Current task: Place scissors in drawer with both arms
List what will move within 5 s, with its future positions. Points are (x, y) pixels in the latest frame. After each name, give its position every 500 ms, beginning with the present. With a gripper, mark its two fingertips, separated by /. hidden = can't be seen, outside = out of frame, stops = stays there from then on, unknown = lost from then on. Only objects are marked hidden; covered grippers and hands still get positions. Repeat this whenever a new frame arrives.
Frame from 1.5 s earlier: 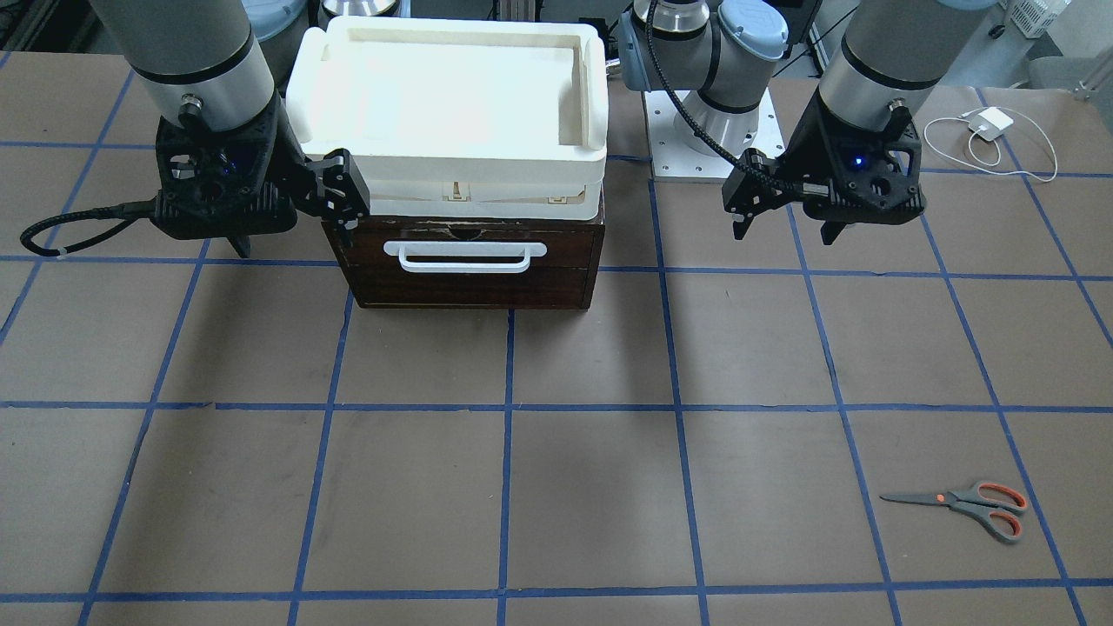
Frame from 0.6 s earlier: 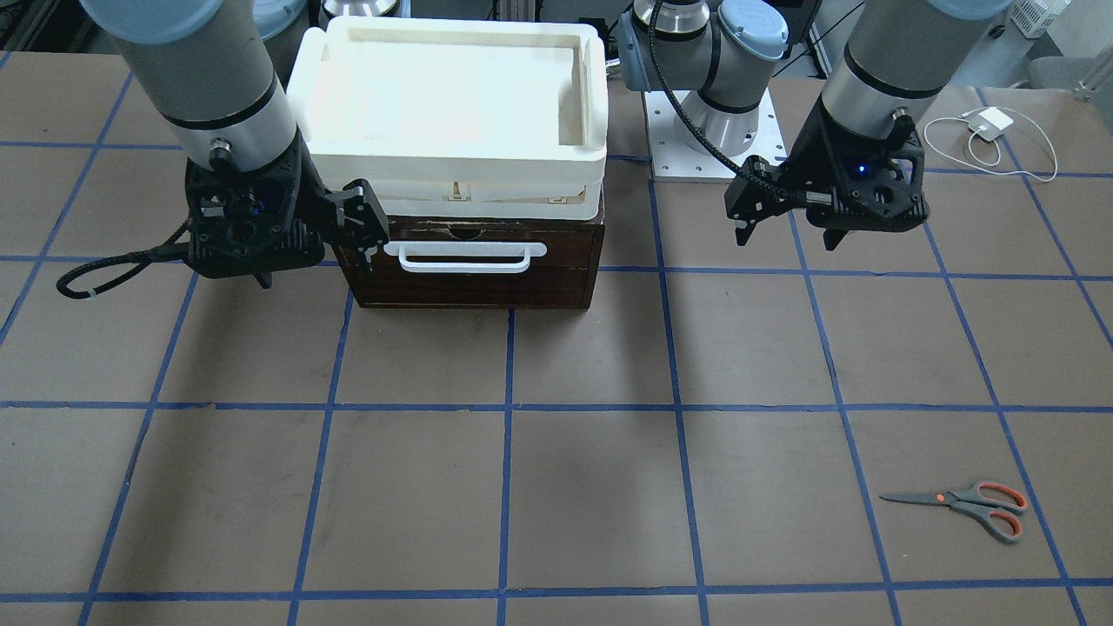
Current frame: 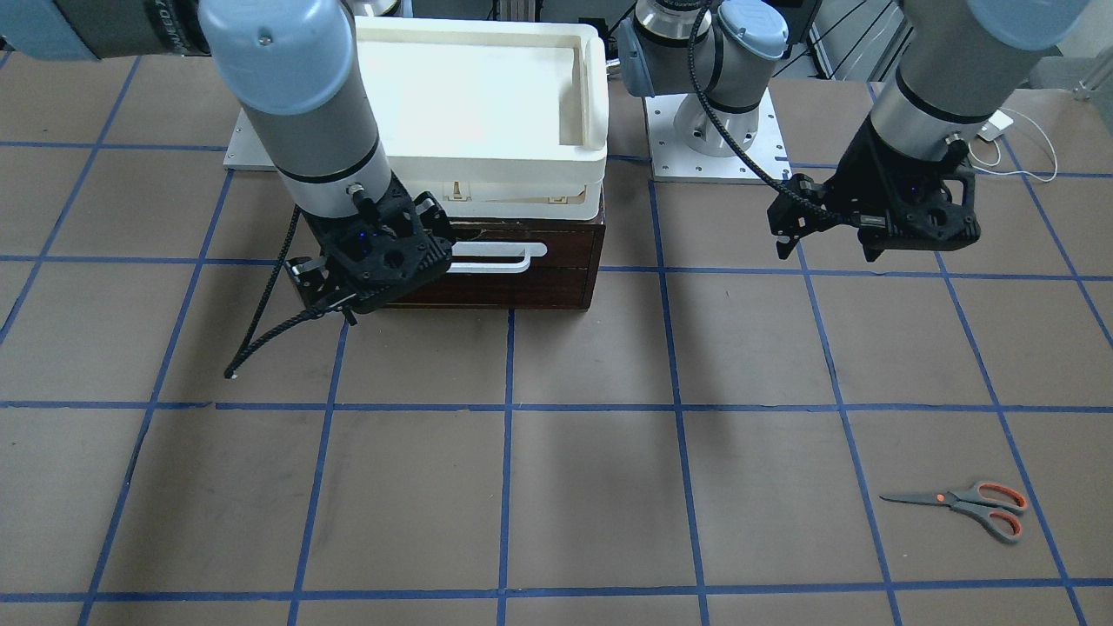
robot's left gripper: (859, 256)/(779, 253) (933, 285)/(854, 269) (990, 346)/(916, 309) (1007, 398)/(946, 344) (1008, 442)/(965, 380) (1001, 479)/(977, 414) (987, 507)/(971, 443) (971, 515)/(957, 453) (967, 520)/(955, 458) (960, 521)/(949, 461) (956, 523)/(946, 464)
robot's right gripper: (427, 278)/(350, 317) (448, 277)/(390, 329) (445, 278)/(417, 342) (458, 276)/(444, 343) (469, 272)/(463, 339) (464, 258)/(460, 325) (461, 254)/(460, 320) (461, 255)/(460, 321) (462, 259)/(461, 325) (463, 266)/(463, 331) (466, 281)/(468, 346)

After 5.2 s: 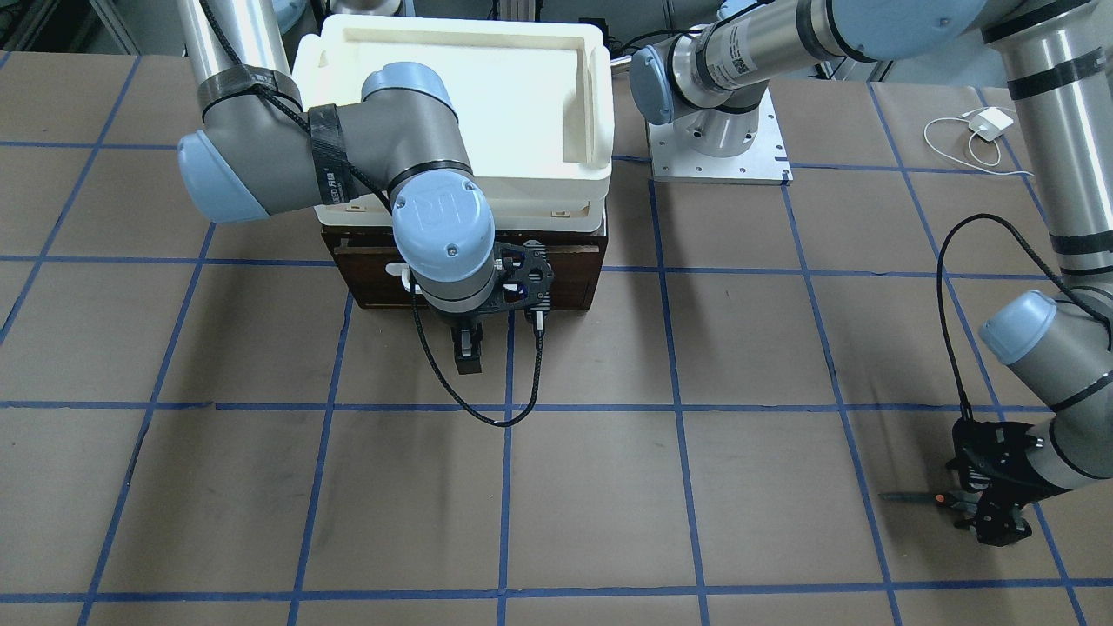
grey and orange scissors: (969, 504) (969, 504) (970, 491) (975, 452) (970, 428) (965, 412) stops
wooden drawer with white handle: (468, 219) (468, 226) (467, 235) (466, 246) (466, 251) (466, 256) (467, 266) (467, 278) (465, 296) stops
robot's left gripper: (956, 525)/(947, 468) (955, 518)/(950, 485) (954, 511)/(951, 490) (957, 463)/(955, 441) (953, 423)/(951, 401) stops
robot's right gripper: (468, 287)/(471, 352) (471, 301)/(475, 366) (467, 311)/(472, 377) (462, 326)/(464, 393) (462, 337)/(464, 404) (462, 341)/(464, 408) (464, 352)/(467, 419) (466, 375)/(468, 444) (463, 398)/(463, 468) (462, 401)/(461, 472) (459, 402)/(455, 474)

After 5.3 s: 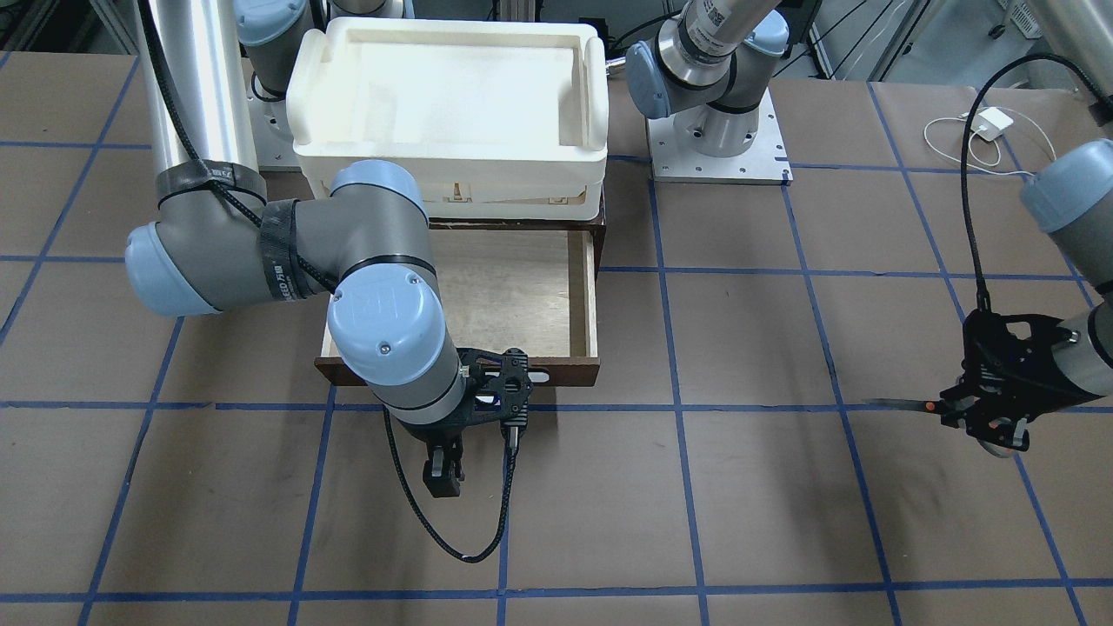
grey and orange scissors: (957, 412) (952, 412) (925, 411) (848, 407) (740, 383) (637, 352) (570, 328) (528, 308) (505, 303) (506, 317) (506, 320)
robot's left gripper: (943, 421)/(942, 399) (938, 422)/(937, 400) (927, 421)/(925, 398) (851, 415)/(849, 392) (727, 393)/(727, 369) (614, 357)/(616, 334) (546, 328)/(550, 307) (504, 309)/(508, 288) (494, 302)/(498, 282) (493, 309)/(500, 279) (500, 311)/(501, 258)
robot's right gripper: (459, 403)/(454, 475) (464, 397)/(457, 469) (457, 366)/(442, 442) (395, 308)/(349, 383) (356, 270)/(276, 330) (344, 235)/(252, 275) (316, 194)/(214, 212) (326, 181)/(228, 195) stops

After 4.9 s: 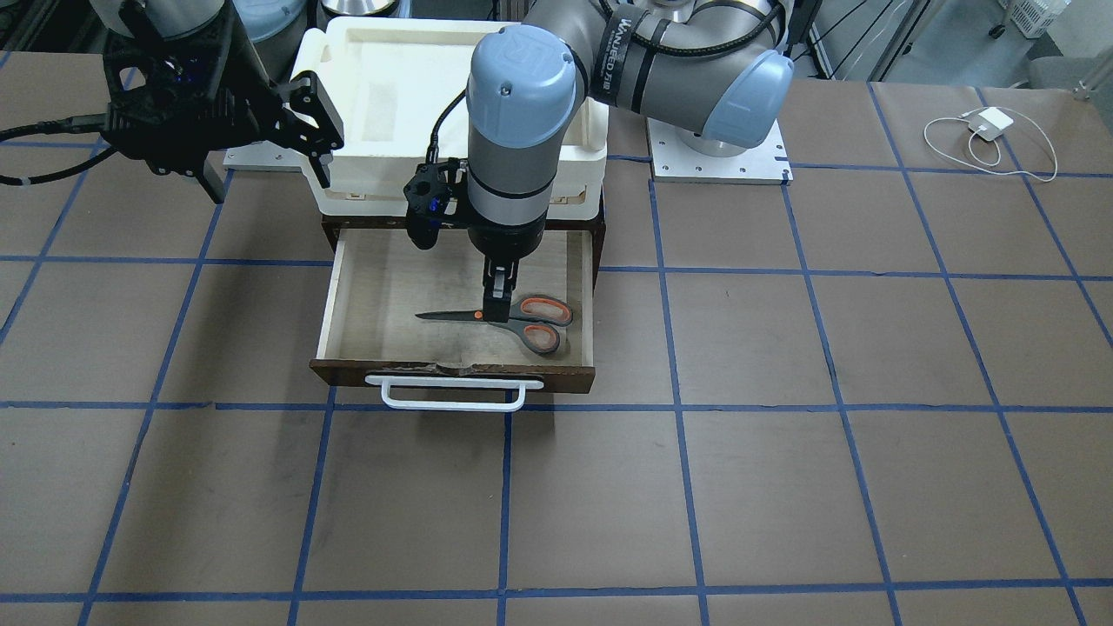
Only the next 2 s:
robot's left gripper: (495, 313)/(501, 261) (565, 310)/(532, 259) (721, 308)/(641, 272) (816, 268)/(732, 260) (849, 238)/(764, 237)

